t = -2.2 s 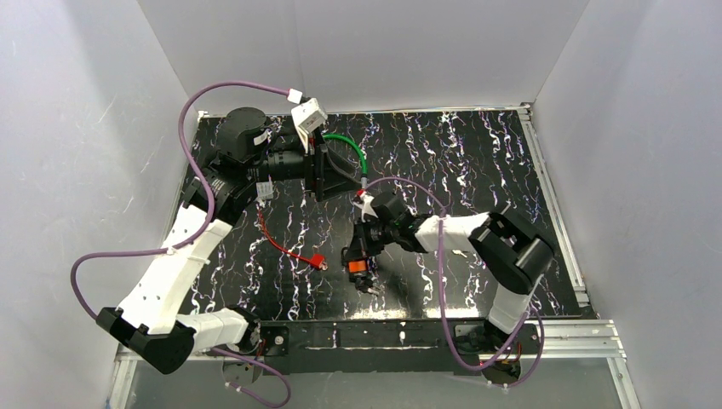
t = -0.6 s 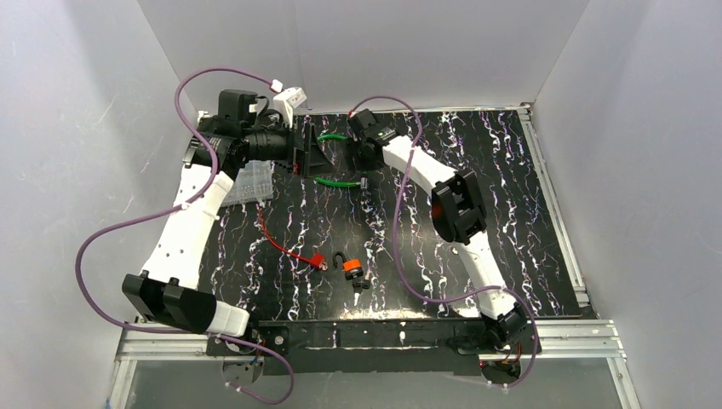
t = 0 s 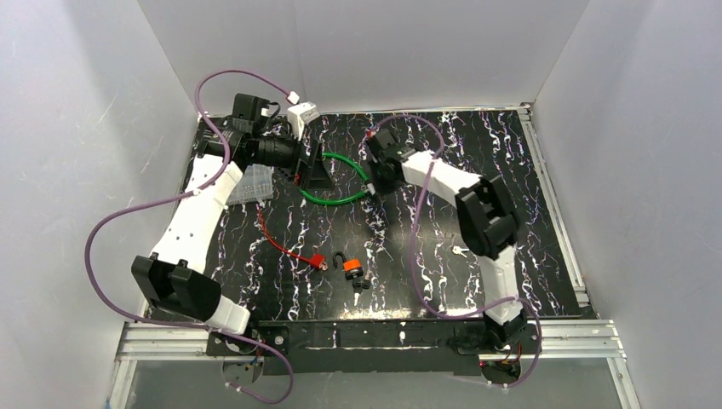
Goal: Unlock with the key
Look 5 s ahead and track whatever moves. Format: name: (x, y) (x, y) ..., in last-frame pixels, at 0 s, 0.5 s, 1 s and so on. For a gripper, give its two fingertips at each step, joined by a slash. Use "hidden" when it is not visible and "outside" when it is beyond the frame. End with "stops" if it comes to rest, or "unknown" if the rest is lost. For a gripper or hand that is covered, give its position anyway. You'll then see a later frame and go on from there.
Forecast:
left gripper: (332, 188)/(335, 182) (333, 207)/(344, 206) (335, 227)/(352, 229) (336, 236)/(354, 239) (338, 245)/(356, 248) (338, 252)/(358, 255) stops
right gripper: (373, 189)/(382, 192) (404, 209)/(413, 214) (434, 229)/(443, 235) (439, 235)/(449, 241) (444, 241)/(455, 247) (448, 245)/(460, 252) (450, 243)/(462, 252) stops

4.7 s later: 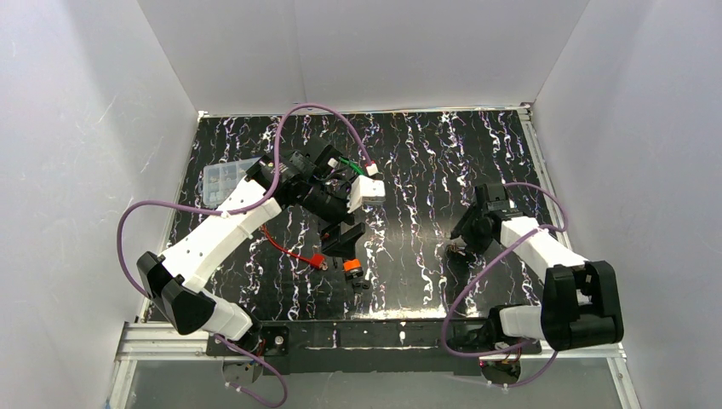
right gripper: (450, 237)/(464, 250) (448, 238)/(459, 250) (450, 240)/(460, 250) (451, 243)/(461, 251) (447, 246)/(456, 254) (447, 239)/(457, 246) (443, 244)/(452, 251) stops

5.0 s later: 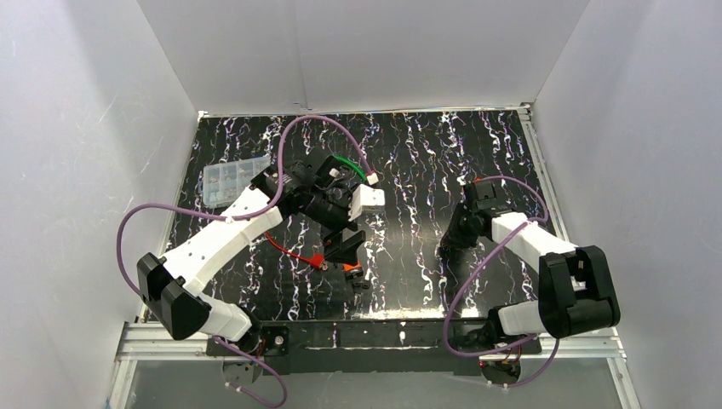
small silver keys: (446, 249) (446, 249) hidden hidden hidden hidden hidden hidden (408, 210) stops
left gripper: (338, 262)/(358, 264) (338, 262)/(358, 264) (342, 274)/(361, 271) (376, 253)/(383, 230) (409, 233)/(403, 191) (411, 229)/(405, 192) (409, 223)/(405, 191) (408, 219)/(404, 190) stops
right gripper: (440, 245)/(447, 251) (441, 246)/(447, 250) (433, 208)/(437, 212) (423, 210)/(425, 213) (414, 214)/(415, 217) (414, 214)/(415, 217) (413, 214)/(414, 218) (412, 213)/(414, 216) (411, 208)/(412, 211) stops

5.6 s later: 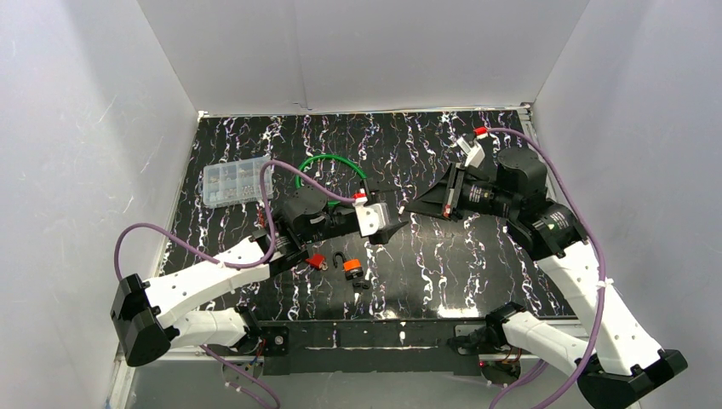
small silver keys: (403, 210) (404, 213) (406, 216) (407, 218) (406, 218) (405, 216) (405, 218) (408, 222) (415, 230) (416, 235) (412, 237)
left gripper: (408, 223)/(398, 191) (405, 222)/(400, 207) (403, 224)/(402, 217) (404, 230)/(402, 219) (407, 237)/(404, 220) (409, 235)/(404, 219) (410, 228)/(405, 219) (409, 227)/(407, 222) (412, 241)/(414, 233) (414, 250)/(417, 241) (411, 253)/(414, 243)
right gripper: (405, 207)/(406, 210) (408, 210)/(409, 214) (410, 214)/(411, 217) (410, 215)/(411, 219) (410, 214)/(411, 217) (408, 213)/(409, 216) (406, 214)/(407, 217) (410, 220)/(411, 223) (420, 227)/(417, 237) (422, 230)/(416, 240) (415, 231)/(412, 238)

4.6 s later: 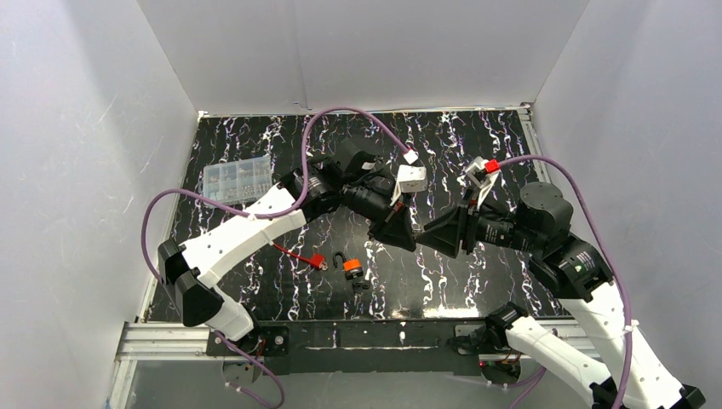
left gripper: (414, 251)/(416, 242) (410, 253)/(413, 243) (390, 251)/(402, 249) (389, 250)/(400, 248) (399, 247)/(405, 240) (403, 245)/(407, 238) (405, 241)/(409, 234) (408, 237)/(411, 231) (409, 234)/(413, 229) (409, 237)/(412, 230) (405, 242)/(408, 233)

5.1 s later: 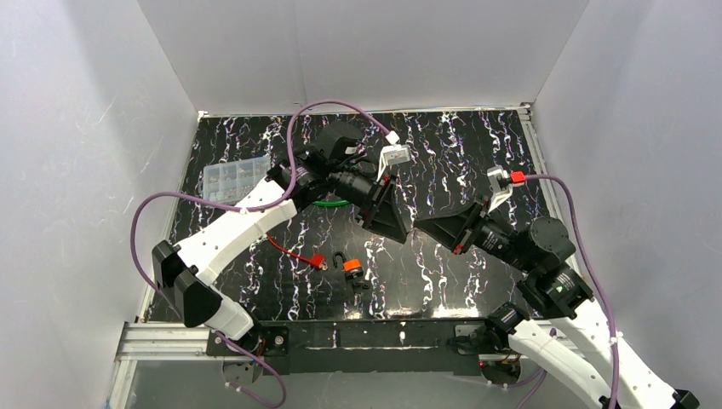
small silver keys: (413, 230) (411, 229) (411, 228) (412, 229) (410, 240) (406, 246) (405, 249) (404, 252) (405, 254) (411, 254) (422, 250)
left gripper: (404, 243)/(407, 234) (404, 244)/(408, 233) (406, 240)/(409, 232) (405, 238)/(408, 233) (399, 246)/(403, 241) (396, 252)/(400, 247) (395, 253)/(399, 248) (394, 254)/(397, 249) (394, 252)/(398, 248) (386, 239)/(395, 236) (362, 213)/(380, 209)
right gripper: (414, 223)/(414, 226) (411, 222)/(412, 226) (410, 221)/(411, 225) (421, 219)/(413, 233) (432, 220)/(422, 235) (407, 226)/(403, 236) (406, 233)/(403, 241) (404, 241)/(404, 245) (404, 246)/(405, 250) (410, 247)/(412, 251) (423, 243)/(424, 247)

